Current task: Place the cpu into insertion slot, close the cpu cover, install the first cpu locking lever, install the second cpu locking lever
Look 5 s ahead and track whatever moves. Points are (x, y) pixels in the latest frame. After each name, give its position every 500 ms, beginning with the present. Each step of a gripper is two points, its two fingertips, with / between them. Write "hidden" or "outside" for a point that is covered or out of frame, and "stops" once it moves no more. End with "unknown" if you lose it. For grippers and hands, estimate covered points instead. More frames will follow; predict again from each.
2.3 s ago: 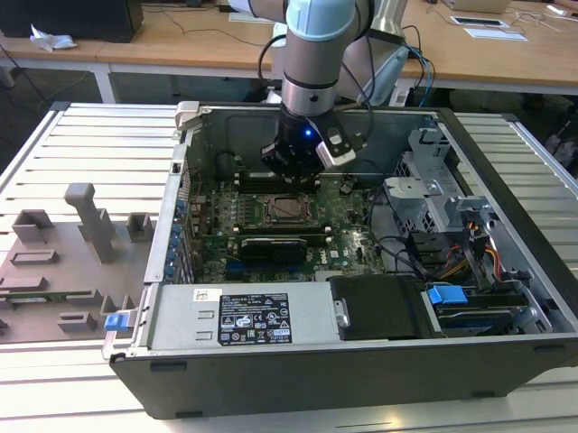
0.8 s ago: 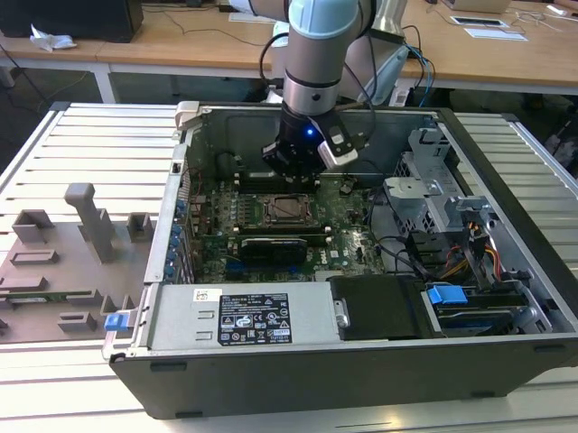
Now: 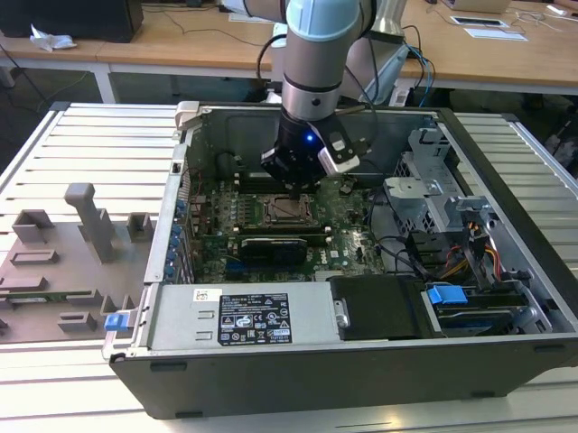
gripper: (295, 201)/(294, 201) (295, 206)/(295, 206) (296, 198)/(296, 198) (297, 186)/(297, 186) (298, 181)/(298, 181) (298, 181)/(298, 181) (298, 181)/(298, 181) (298, 187)/(298, 187) (299, 193)/(298, 193) (299, 197)/(298, 197) (298, 204)/(298, 204)

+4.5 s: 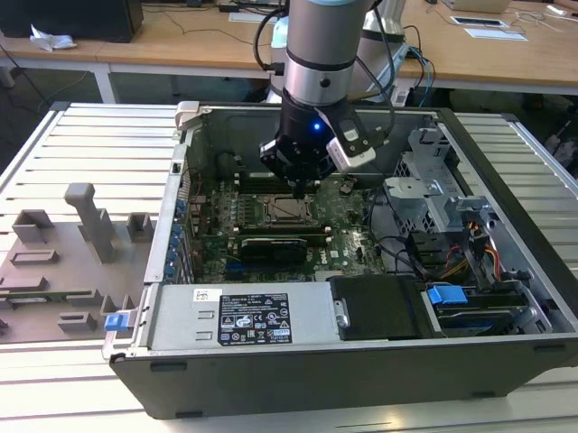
gripper: (299, 197)/(298, 197) (298, 204)/(298, 204) (297, 208)/(297, 208) (295, 212)/(294, 212) (287, 216)/(286, 216) (283, 222)/(282, 222) (280, 228)/(279, 228) (272, 228)/(272, 228) (266, 228)/(265, 228) (260, 225)/(259, 225) (260, 225)/(259, 225)

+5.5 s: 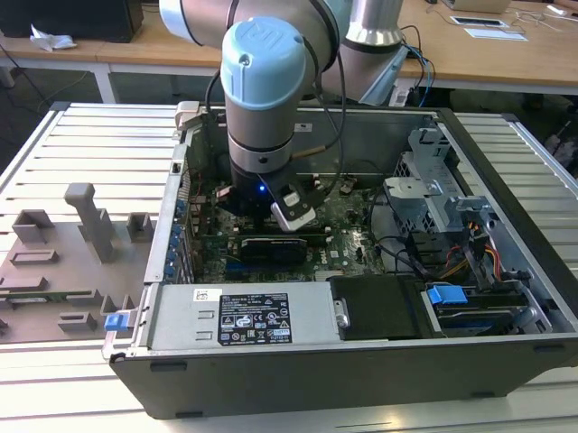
gripper: (260, 225)/(259, 225) (260, 225)/(259, 225) (261, 222)/(260, 222) (262, 221)/(262, 221) (260, 222)/(259, 222) (259, 223)/(259, 223) (259, 224)/(259, 224) (267, 221)/(267, 221) (283, 219)/(283, 219) (289, 217)/(288, 217) (291, 205)/(290, 205)

